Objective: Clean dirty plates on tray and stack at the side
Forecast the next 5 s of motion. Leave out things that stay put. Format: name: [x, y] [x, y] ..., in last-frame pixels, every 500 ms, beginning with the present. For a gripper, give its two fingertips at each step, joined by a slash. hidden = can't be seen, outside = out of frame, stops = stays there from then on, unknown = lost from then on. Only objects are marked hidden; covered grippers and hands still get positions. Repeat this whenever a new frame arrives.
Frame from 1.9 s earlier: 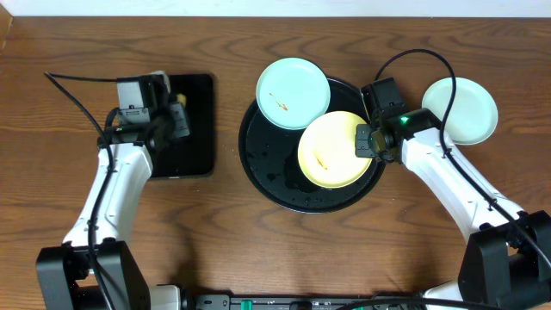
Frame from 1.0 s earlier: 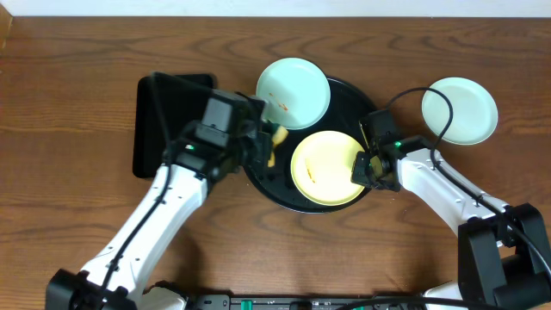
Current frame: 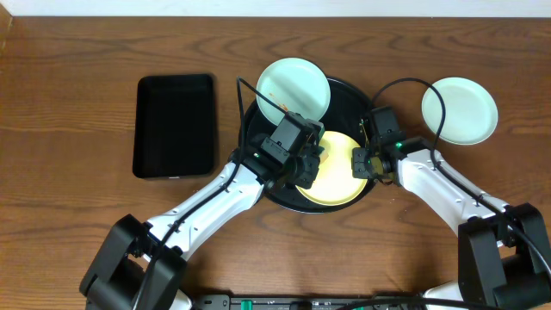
yellow sponge: [316, 161] [313, 162] [317, 167] [325, 175] [325, 175] [324, 174] [321, 170] [318, 165] [317, 161] [319, 145] [321, 108]
robot's left gripper: [312, 165]/[314, 166] [311, 163]/[313, 164] [318, 174]/[320, 175] [324, 180]/[326, 181] [323, 177]/[324, 179] [319, 174]/[321, 175] [318, 168]/[320, 169] [314, 161]/[315, 162] [310, 152]/[311, 153] [313, 140]/[315, 141] [320, 99]/[322, 100]

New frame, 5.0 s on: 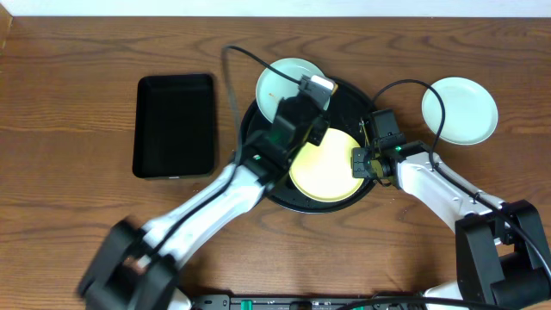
yellow plate: [326, 164] [341, 150] [357, 142] [363, 140] [362, 140] [361, 140] [361, 146] [362, 148] [357, 130] [337, 118] [338, 105]
yellow sponge: [321, 108] [228, 110] [183, 119] [180, 132] [181, 136] [182, 139] [181, 139] [180, 136] [181, 124] [183, 134] [183, 134]
robot's left gripper: [320, 99]/[322, 100] [228, 103]/[231, 104] [176, 119]/[178, 118] [177, 131]/[179, 130] [180, 137]/[183, 136] [180, 138]/[184, 137] [181, 139]/[184, 138] [175, 134]/[179, 134] [179, 119]/[182, 119] [168, 123]/[198, 122] [168, 124]/[198, 123]
robot's right gripper: [364, 164]/[364, 164] [370, 154]/[370, 154] [387, 107]/[387, 107] [387, 112]/[406, 110] [392, 137]/[406, 137] [394, 143]/[402, 143] [394, 143]/[400, 143] [398, 142]/[398, 142] [397, 119]/[397, 119] [372, 99]/[372, 99] [359, 87]/[359, 87]

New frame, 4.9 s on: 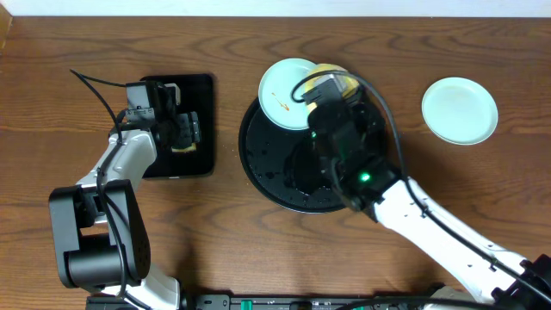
yellow plate: [337, 106] [342, 103] [389, 93] [436, 84] [466, 100] [463, 108] stops
mint green plate: [295, 94] [295, 94] [295, 94] [295, 94] [295, 94] [295, 94] [295, 94] [295, 94] [294, 94] [300, 121] [300, 121]
robot's right gripper: [361, 87]/[361, 87] [364, 86]/[364, 86] [386, 90]/[386, 90] [478, 87]/[478, 87] [508, 105]/[508, 105] [477, 103]/[496, 114] [366, 77]/[390, 70] [325, 82]/[341, 73] [320, 103]/[331, 98] [340, 112]/[340, 112] [329, 98]/[352, 94]

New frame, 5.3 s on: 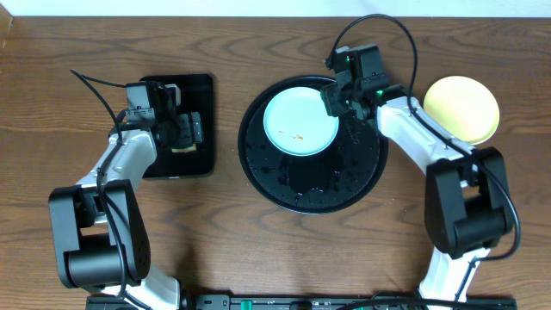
mint green plate: [300, 121] [299, 121] [324, 116] [330, 132] [329, 141] [330, 141] [331, 141] [333, 135] [333, 134] [332, 139] [332, 141]
robot's right gripper: [323, 95]/[343, 87] [327, 101]/[327, 101] [364, 101]/[364, 101] [369, 127]/[369, 127] [353, 145]/[372, 148] [359, 124]/[378, 119] [359, 129]/[367, 126] [367, 116]/[367, 116] [365, 125]/[365, 125] [362, 132]/[372, 132] [362, 131]/[372, 131]

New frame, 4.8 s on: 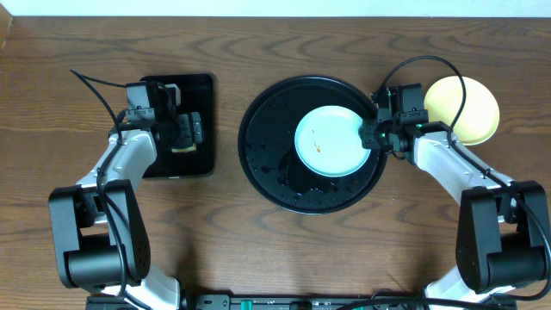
yellow sponge: [183, 134] [183, 134] [183, 134] [184, 134] [184, 133] [184, 133] [182, 132] [182, 130] [179, 119] [171, 107] [168, 104]
robot's left gripper: [166, 125]/[200, 123] [166, 125]/[200, 123] [166, 125]/[200, 123] [173, 132]/[197, 130] [182, 136]/[185, 136] [164, 126]/[195, 125] [177, 117]/[181, 116] [167, 126]/[194, 124] [180, 122]/[182, 122] [165, 99]/[167, 99] [163, 101]/[165, 101]
robot's right gripper: [360, 131]/[374, 131] [364, 137]/[367, 137] [365, 135]/[365, 135] [365, 135]/[365, 135] [365, 135]/[365, 135] [365, 135]/[365, 135] [365, 135]/[365, 135] [365, 135]/[365, 135] [361, 132]/[361, 132] stops

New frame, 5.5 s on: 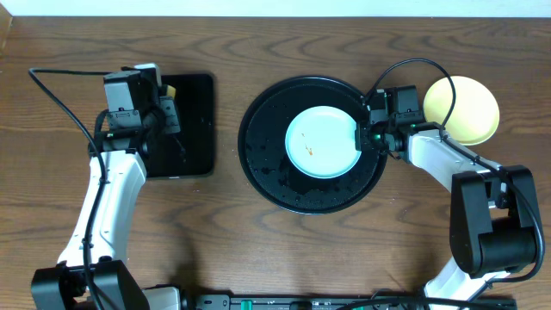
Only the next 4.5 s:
yellow sponge: [167, 106] [177, 105] [241, 116] [307, 135] [323, 143] [321, 144] [319, 144] [318, 144] [316, 140] [313, 135]
robot's left gripper: [161, 102]/[164, 102] [162, 104]/[165, 103] [242, 107]/[244, 107] [314, 140]/[316, 141] [323, 151]/[325, 151] [318, 148]/[320, 149] [318, 144]/[320, 145] [316, 140]/[318, 141] [316, 135]/[318, 136] [311, 129]/[313, 130]

